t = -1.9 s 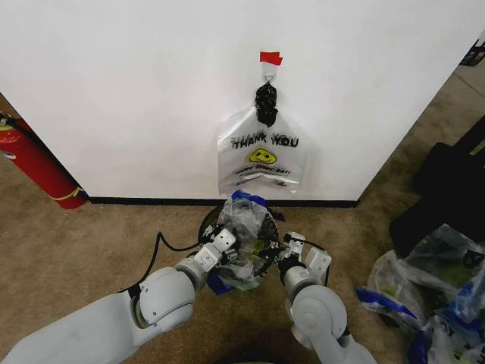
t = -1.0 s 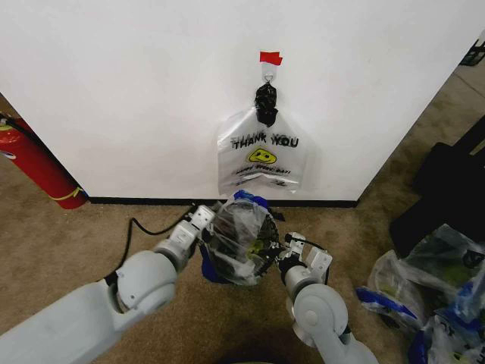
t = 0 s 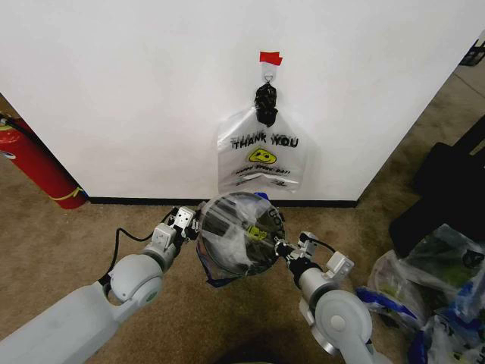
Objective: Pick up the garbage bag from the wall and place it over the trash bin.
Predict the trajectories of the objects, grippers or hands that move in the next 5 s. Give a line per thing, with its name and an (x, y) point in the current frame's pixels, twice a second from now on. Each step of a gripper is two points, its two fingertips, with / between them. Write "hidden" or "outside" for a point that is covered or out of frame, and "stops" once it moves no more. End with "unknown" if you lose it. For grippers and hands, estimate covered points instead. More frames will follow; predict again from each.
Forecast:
translucent plastic bag with blue handles: (239, 238) (244, 238) (249, 239) (253, 236) (249, 236) (251, 237) (253, 237) (253, 236) (251, 237) (253, 238) (256, 235)
round black trash bin: (242, 237) (248, 238) (254, 239) (256, 237) (250, 237) (253, 238) (255, 238) (255, 237) (252, 238) (254, 238) (257, 236)
robot's left gripper: (199, 211)/(199, 211) (195, 210)/(199, 211) (175, 203)/(196, 211) (218, 206)/(227, 209) (242, 216)/(242, 216) (260, 217)/(260, 217) (266, 229)/(266, 229) (265, 233)/(265, 233) (259, 233)/(259, 233) (263, 231)/(263, 231) (265, 246)/(265, 246)
robot's right gripper: (275, 234)/(275, 234) (279, 235)/(279, 235) (286, 238)/(286, 238) (290, 234)/(290, 234) (283, 232)/(283, 232) (287, 232)/(287, 232) (288, 232)/(288, 232) (290, 229)/(290, 229) (287, 231)/(287, 231) (287, 231)/(287, 230) (295, 225)/(295, 225)

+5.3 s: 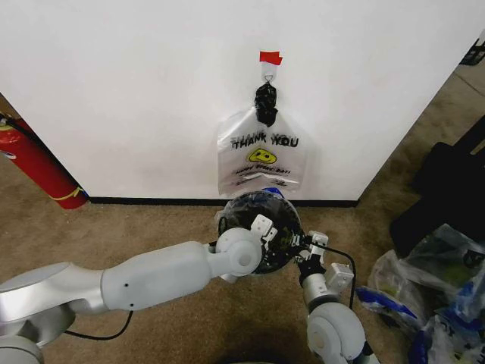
translucent plastic bag with blue handles: (258, 234) (255, 234) (253, 234) (252, 235) (257, 234) (256, 234) (260, 233) (269, 231) (277, 229) stops
round black trash bin: (259, 234) (255, 234) (254, 235) (253, 235) (257, 234) (257, 234) (260, 233) (270, 231) (278, 229) stops
robot's left gripper: (269, 252)/(269, 252) (262, 245)/(262, 245) (261, 242)/(261, 242) (265, 243)/(265, 243) (272, 239)/(272, 239) (272, 234)/(272, 234) (273, 234)/(273, 234) (275, 228)/(277, 229) (259, 212)/(277, 218) (234, 186)/(261, 188) (247, 200)/(258, 202)
robot's right gripper: (295, 224)/(295, 224) (290, 223)/(290, 223) (289, 225)/(289, 225) (288, 225)/(288, 225) (292, 226)/(292, 226) (291, 225)/(291, 225) (293, 225)/(293, 225) (298, 226)/(298, 226) (315, 225)/(315, 225) stops

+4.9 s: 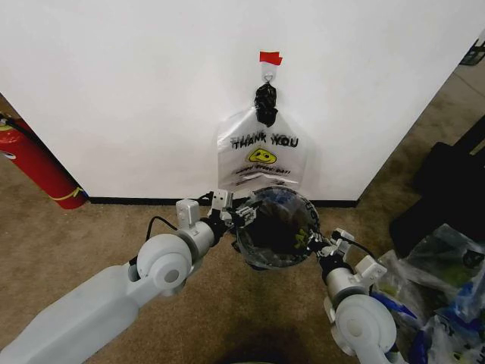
translucent plastic bag with blue handles: (277, 230) (275, 231) (272, 232) (269, 232) (265, 235) (263, 235) (261, 233) stops
round black trash bin: (277, 230) (275, 231) (272, 232) (269, 234) (267, 236) (265, 236) stops
robot's left gripper: (246, 199)/(260, 202) (248, 199)/(248, 199) (237, 199)/(238, 199) (233, 203)/(235, 204) (199, 197)/(215, 199) (182, 189)/(205, 189) (209, 186)/(229, 184) (220, 187)/(236, 187) (226, 186)/(236, 186) (228, 192)/(243, 194) (238, 191)/(242, 192)
robot's right gripper: (312, 226)/(311, 226) (311, 225)/(311, 225) (309, 228)/(309, 228) (304, 228)/(304, 228) (301, 228)/(301, 228) (298, 220)/(298, 220) (294, 216)/(294, 216) stops

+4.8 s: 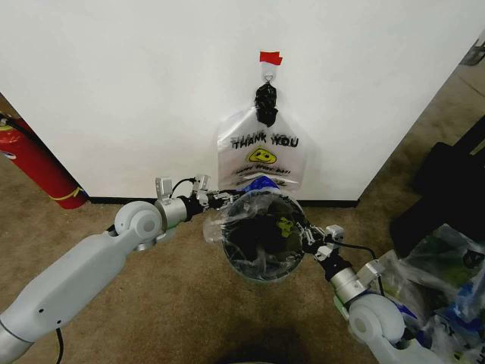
translucent plastic bag with blue handles: (259, 231) (259, 232) (260, 235) (258, 239) (258, 239) (264, 244) (259, 248) (254, 252) (252, 252) stops
round black trash bin: (263, 236) (262, 237) (262, 239) (260, 240) (260, 240) (266, 244) (260, 248) (254, 252) (252, 253) stops
robot's left gripper: (236, 191)/(244, 192) (238, 191)/(238, 191) (246, 195)/(246, 195) (238, 197)/(239, 197) (225, 187)/(238, 192) (189, 154)/(214, 158) (130, 195)/(162, 197) (135, 219)/(171, 224) (133, 217)/(170, 220) (125, 215)/(163, 217) (126, 212)/(163, 215)
robot's right gripper: (296, 214)/(296, 214) (296, 215)/(296, 215) (294, 217)/(294, 217) (292, 217)/(292, 217) (293, 218)/(292, 218) (298, 227)/(298, 227) (298, 234)/(298, 234) (283, 240)/(283, 240) (282, 244)/(282, 244) (284, 242)/(281, 240) (289, 242)/(275, 235)

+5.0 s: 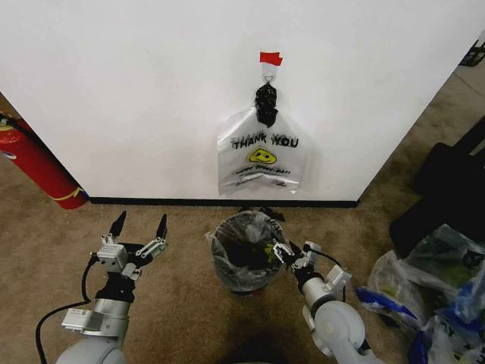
robot's left gripper: (126, 212)/(163, 215) (151, 216)/(187, 222) (224, 235)/(253, 253) (249, 237)/(275, 255) (256, 246)/(282, 263) (257, 246)/(283, 262) (239, 225)/(267, 237) (159, 191)/(193, 193) (107, 209)/(147, 211) (109, 214)/(151, 214) (120, 215)/(161, 216)
robot's right gripper: (289, 242)/(275, 235) (295, 244)/(275, 235) (294, 244)/(275, 234) (294, 242)/(275, 232) (292, 242)/(273, 232) (287, 244)/(268, 234) (304, 226)/(283, 218) (369, 210)/(334, 207) (404, 225)/(361, 222) (409, 225)/(362, 224) (402, 227)/(356, 226)

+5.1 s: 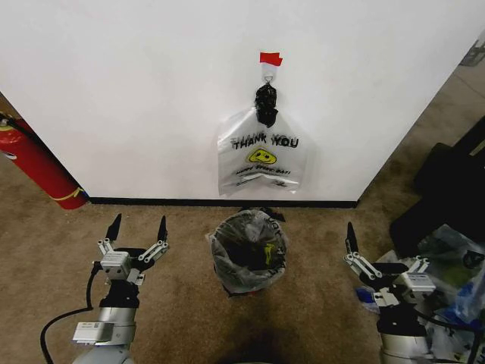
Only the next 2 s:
robot's right gripper: (400, 228)/(354, 227) (390, 229)/(346, 228) (389, 229)/(345, 229) (387, 231)/(343, 231) (385, 231)/(341, 231)

